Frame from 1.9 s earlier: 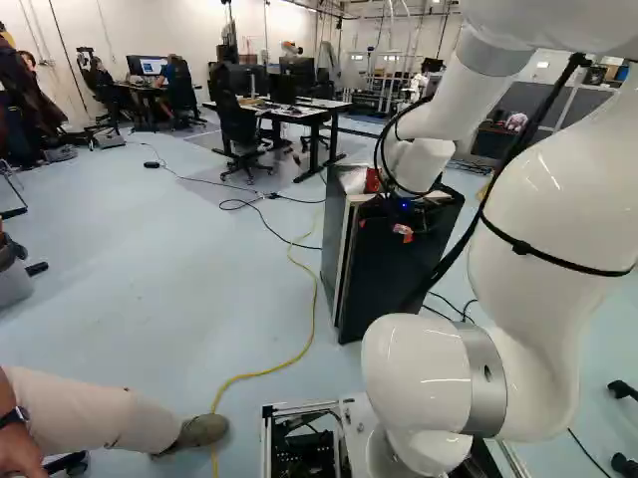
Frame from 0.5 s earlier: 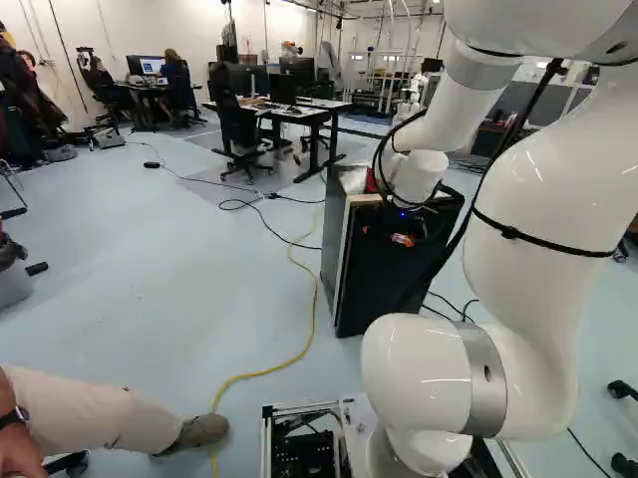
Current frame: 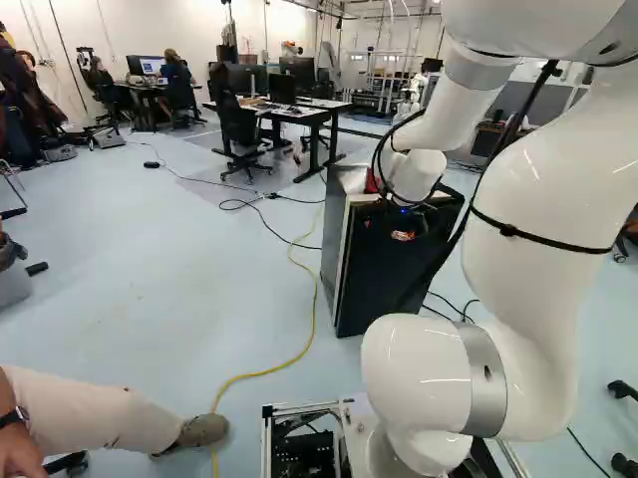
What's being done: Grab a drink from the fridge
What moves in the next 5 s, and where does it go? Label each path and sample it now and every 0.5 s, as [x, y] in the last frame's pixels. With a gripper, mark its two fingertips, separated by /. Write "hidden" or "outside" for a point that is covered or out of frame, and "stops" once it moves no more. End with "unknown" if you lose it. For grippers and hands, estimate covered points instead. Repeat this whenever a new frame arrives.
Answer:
robot's right gripper: [369, 223]/[407, 235] [367, 219]/[404, 231] [365, 217]/[402, 229] [367, 222]/[405, 235] [373, 220]/[413, 231] [373, 206]/[415, 213] [372, 186]/[414, 188] [371, 176]/[412, 177] [362, 181]/[401, 181] [358, 186]/[394, 185] [356, 182]/[390, 181]

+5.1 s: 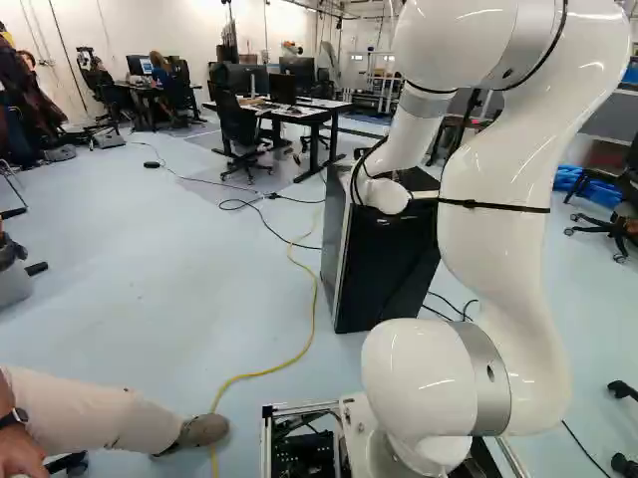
robot's right gripper: [355, 181]/[389, 180] [354, 179]/[388, 181] [358, 177]/[384, 181] [365, 177]/[377, 179] [366, 168]/[379, 170] [365, 168]/[378, 170] [361, 170]/[375, 172] [355, 176]/[369, 177] [348, 189]/[363, 189] [344, 201]/[360, 201] [342, 208]/[358, 208]

